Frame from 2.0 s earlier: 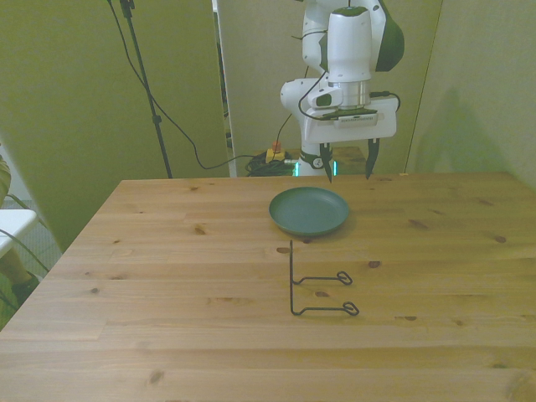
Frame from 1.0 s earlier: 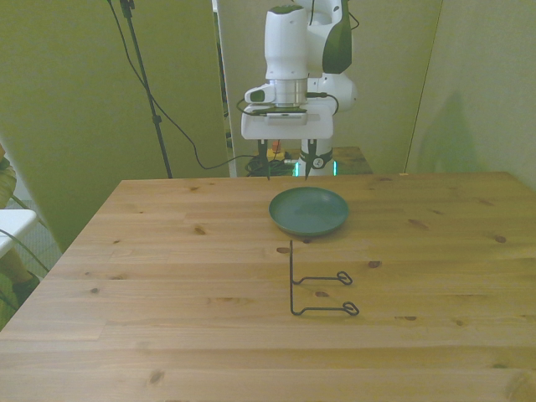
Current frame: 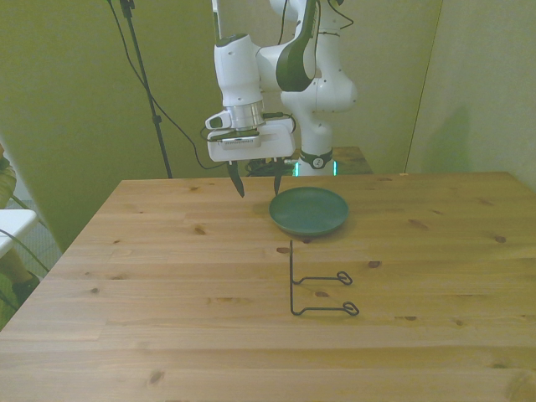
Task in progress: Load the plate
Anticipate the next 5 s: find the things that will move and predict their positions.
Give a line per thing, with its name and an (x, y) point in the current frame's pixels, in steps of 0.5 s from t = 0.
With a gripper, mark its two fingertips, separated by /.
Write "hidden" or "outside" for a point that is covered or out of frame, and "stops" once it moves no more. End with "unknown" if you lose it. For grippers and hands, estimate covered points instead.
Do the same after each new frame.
green plate: (309, 211) (309, 211) (309, 211) (309, 211) (309, 211) (311, 211) (313, 211) (316, 213) (325, 217) (331, 218) (330, 216)
robot gripper: (243, 197)/(276, 195) (244, 203)/(276, 201) (249, 208)/(280, 206) (257, 212)/(285, 209) (264, 216)/(290, 212) (271, 217)/(288, 214) (274, 217)/(283, 214) (278, 216)/(282, 214) (284, 213)/(287, 211) (290, 206)/(293, 204) (288, 201)/(290, 199)

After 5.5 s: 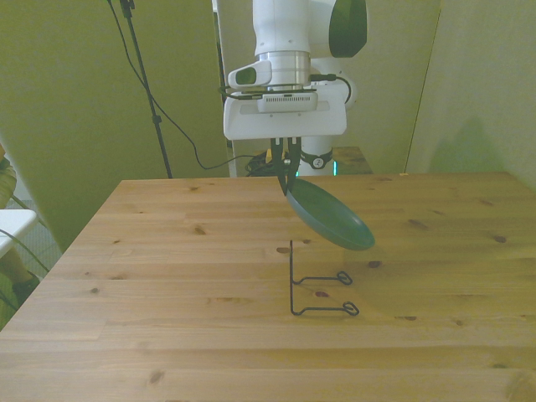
green plate: (330, 214) (331, 211) (330, 212) (326, 215) (317, 215) (305, 208) (297, 203) (306, 202) stops
robot gripper: (286, 196)/(288, 194) (286, 192)/(288, 190) (285, 188)/(288, 186) (284, 185)/(287, 184) (278, 181)/(282, 180) (271, 171)/(275, 170) (268, 167)/(272, 165) (281, 167)/(285, 166) stops

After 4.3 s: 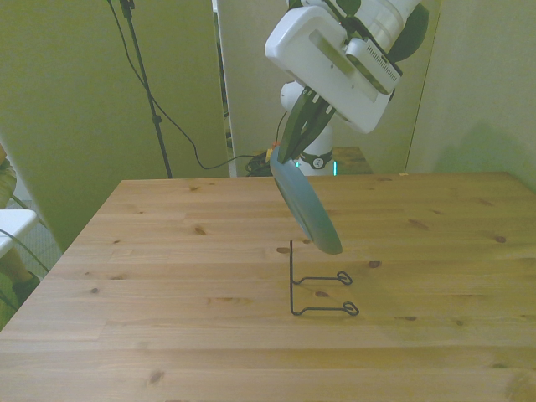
green plate: (306, 201) (303, 200) (308, 202) (313, 204) (317, 206) (317, 208) (317, 210) (312, 215) (307, 221) (305, 230) (310, 241)
robot gripper: (281, 163)/(285, 162) (279, 164)/(283, 163) (285, 165)/(289, 165) (291, 167)/(295, 166) (296, 167)/(300, 167) (297, 166)/(302, 167) (299, 165)/(303, 166) (296, 174)/(301, 175) (294, 184)/(298, 185) (294, 198)/(298, 198) (300, 211)/(303, 211)

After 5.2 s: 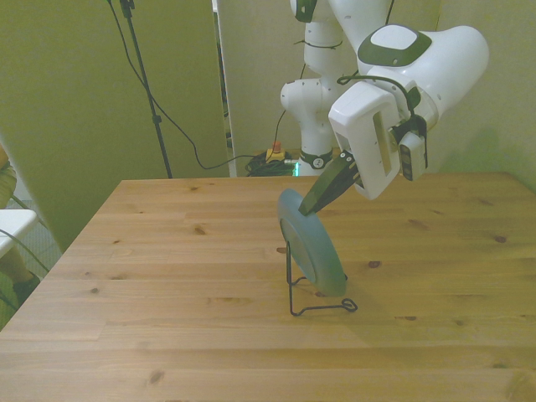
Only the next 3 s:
green plate: (312, 243) (313, 247) (316, 255) (316, 255) (312, 262) stops
robot gripper: (302, 214)/(306, 214) (305, 220)/(308, 221) (307, 229)/(311, 229) (307, 229)/(311, 229) (301, 223)/(308, 234) (311, 207)/(326, 231) (357, 210)/(389, 230)

